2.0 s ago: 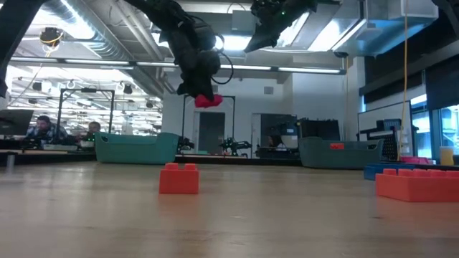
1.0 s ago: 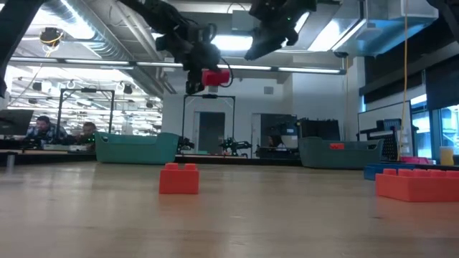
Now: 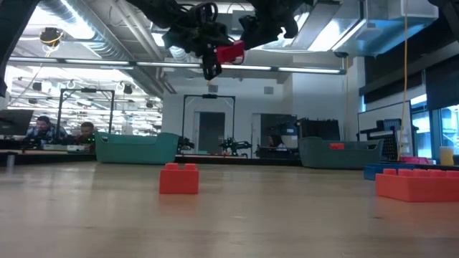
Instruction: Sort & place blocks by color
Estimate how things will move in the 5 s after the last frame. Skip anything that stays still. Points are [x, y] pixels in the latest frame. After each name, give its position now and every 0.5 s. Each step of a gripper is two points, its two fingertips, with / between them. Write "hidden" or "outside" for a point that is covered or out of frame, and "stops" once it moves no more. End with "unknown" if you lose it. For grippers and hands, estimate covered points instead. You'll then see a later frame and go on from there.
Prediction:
long red block: [229, 52] [234, 47] [233, 46] [237, 52] [245, 52] [288, 30] [326, 4] [446, 14] hidden hidden hidden
robot's left gripper: [236, 54]/[235, 43] [240, 50]/[239, 39] [239, 50]/[238, 39] [237, 62]/[237, 45] [230, 73]/[231, 57] [220, 89]/[223, 78] [224, 87]/[223, 77] [232, 77]/[225, 64] [238, 64]/[227, 47] [241, 67]/[232, 51] [241, 69]/[232, 54]
robot's right gripper: [244, 48]/[237, 47] [241, 45]/[234, 45] [238, 44]/[234, 44] [240, 49]/[237, 49] [249, 47]/[245, 47] [289, 29]/[287, 31] outside/[330, 6] outside/[457, 4] outside outside outside

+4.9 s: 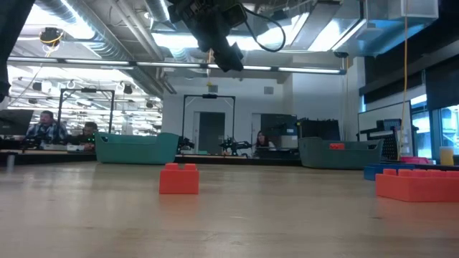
small red block: [179, 179] [179, 179] [179, 179] [179, 179] [179, 179] [179, 179] [179, 179] [179, 179] [192, 177] [204, 174] [220, 174]
robot's left gripper: [241, 67]/[232, 52] [241, 69]/[232, 54] [241, 69]/[232, 54] [221, 72]/[213, 51] [202, 80]/[192, 63] [182, 112]/[172, 94] [192, 109]/[184, 96] [201, 143]/[196, 136] [194, 157]/[188, 155] [184, 165]/[179, 166] [179, 184]/[175, 187]
robot's right gripper: outside outside outside outside outside [397, 5]/[394, 13] [398, 5]/[394, 13] [397, 4]/[393, 12] stops

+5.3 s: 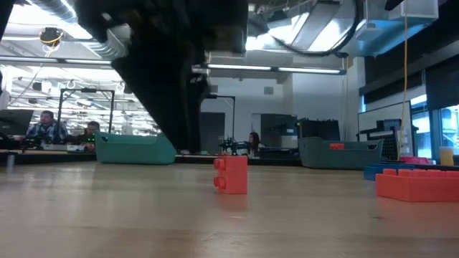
small red block: [232, 175] [232, 175] [232, 175] [254, 176] [272, 176] [278, 176] [283, 176] [281, 176] [279, 171] [275, 161] [271, 150]
robot's left gripper: [195, 155]/[185, 151] [232, 126]/[199, 132] [252, 125]/[214, 132] [254, 147]/[214, 154] [270, 139]/[225, 149] [305, 154]/[266, 168] [314, 181]/[279, 191] [305, 187]/[270, 196] [285, 194]/[260, 199] [277, 195]/[264, 198] [290, 164]/[284, 165]

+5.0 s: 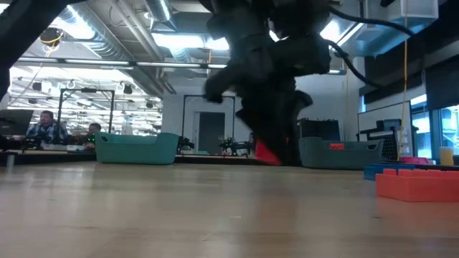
small red block: [271, 150] [287, 100] [298, 77] [306, 93] [309, 111] [308, 119] hidden hidden hidden hidden hidden
robot's left gripper: [290, 164]/[284, 165] [303, 103]/[303, 103] [306, 73]/[307, 74] [318, 83]/[320, 83] [316, 116]/[319, 114] [316, 117]/[319, 115] [315, 113]/[319, 111] [319, 114]/[324, 112] [317, 114]/[320, 113] [295, 91]/[297, 88] [238, 52]/[239, 48]
robot's right gripper: outside/[385, 5] outside/[383, 6] [370, 9]/[372, 13] [358, 23]/[363, 26] [361, 38]/[366, 39] [359, 38]/[364, 39] [358, 37]/[363, 38] [358, 37]/[363, 39] [357, 37]/[362, 38] [376, 22]/[376, 28] [418, 6]/[410, 18]

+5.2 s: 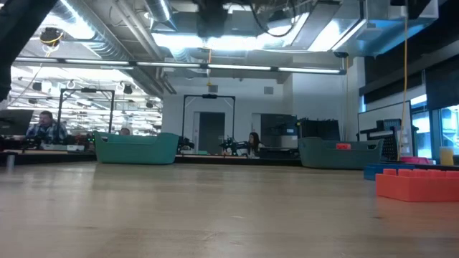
blue block: [389, 172] [389, 172] [389, 172] [389, 172] [389, 172] [387, 172] [388, 172] [389, 172] [389, 172] [388, 172] [361, 158]
robot's left gripper: [222, 37]/[222, 31] [196, 14]/[195, 6] outside outside outside outside outside outside outside outside outside
robot's right gripper: [424, 2]/[416, 16] [413, 32]/[397, 48] [388, 91]/[376, 97] [409, 144]/[394, 143] [406, 168]/[391, 167] [378, 171]/[366, 170] [397, 167]/[387, 167] [413, 177]/[403, 175] [410, 182]/[398, 180] [410, 184]/[402, 183] [378, 171]/[371, 170]

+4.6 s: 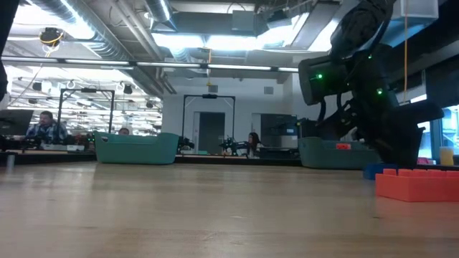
blue block: [387, 172] [358, 150] [341, 112] [340, 34] hidden hidden hidden hidden hidden hidden hidden
robot's left gripper: outside outside [173, 41]/[166, 36] [202, 43]/[196, 41] [207, 3]/[204, 2] outside outside outside outside outside outside
robot's right gripper: [410, 184]/[401, 182] [370, 166]/[363, 166] [357, 130]/[349, 133] [358, 50]/[347, 59] outside outside outside outside outside outside outside

